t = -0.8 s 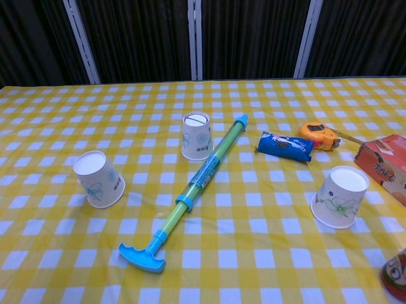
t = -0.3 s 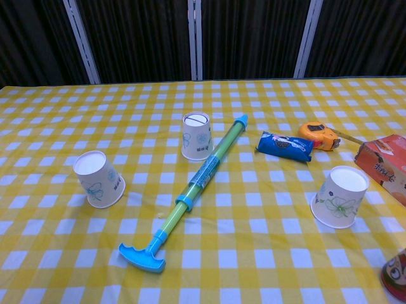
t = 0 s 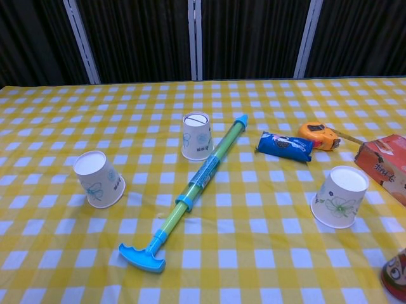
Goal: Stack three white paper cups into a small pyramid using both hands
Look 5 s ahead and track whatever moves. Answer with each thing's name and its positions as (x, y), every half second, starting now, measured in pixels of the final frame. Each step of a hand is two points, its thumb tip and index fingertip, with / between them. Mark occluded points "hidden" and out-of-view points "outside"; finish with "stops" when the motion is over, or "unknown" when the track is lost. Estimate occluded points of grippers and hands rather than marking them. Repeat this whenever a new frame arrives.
white paper cup with blue flower: (100, 180) (100, 180) (100, 180) (100, 180) (98, 177) (107, 156) (139, 129) (166, 133) (171, 135) (171, 133) (174, 133)
white paper cup with black-marked base: (197, 136) (197, 136) (197, 136) (197, 136) (197, 136) (197, 136) (197, 136) (200, 135) (206, 134) stops
left robot hand: outside (0, 149)/(22, 104) (47, 167)/(74, 128) (79, 182)/(111, 145) (81, 178)/(109, 148) (91, 153)/(113, 131) (125, 126)/(143, 106) (156, 129)/(171, 111) (161, 131)/(175, 114) (158, 128)/(173, 103) (143, 124)/(163, 74)

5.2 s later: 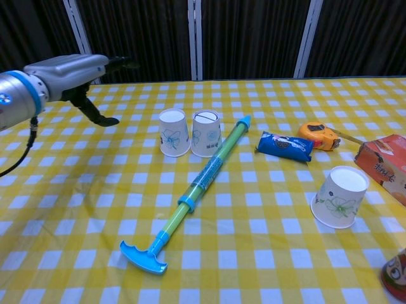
white paper cup with green flower: (339, 197) (339, 197) (339, 197) (339, 197) (339, 196) (339, 196) (315, 131) (246, 78) (213, 85) (192, 94) (190, 101)
left robot hand: (117, 122)/(138, 65) (0, 127)/(16, 69) outside outside outside outside outside outside outside outside outside
right robot hand: outside outside (397, 168)/(359, 112) (369, 190)/(334, 139) (356, 198)/(328, 159) (353, 198)/(334, 168) (329, 131)/(313, 101) (256, 74)/(243, 47) (220, 81)/(210, 56) (197, 91)/(188, 66) (191, 98)/(183, 72)

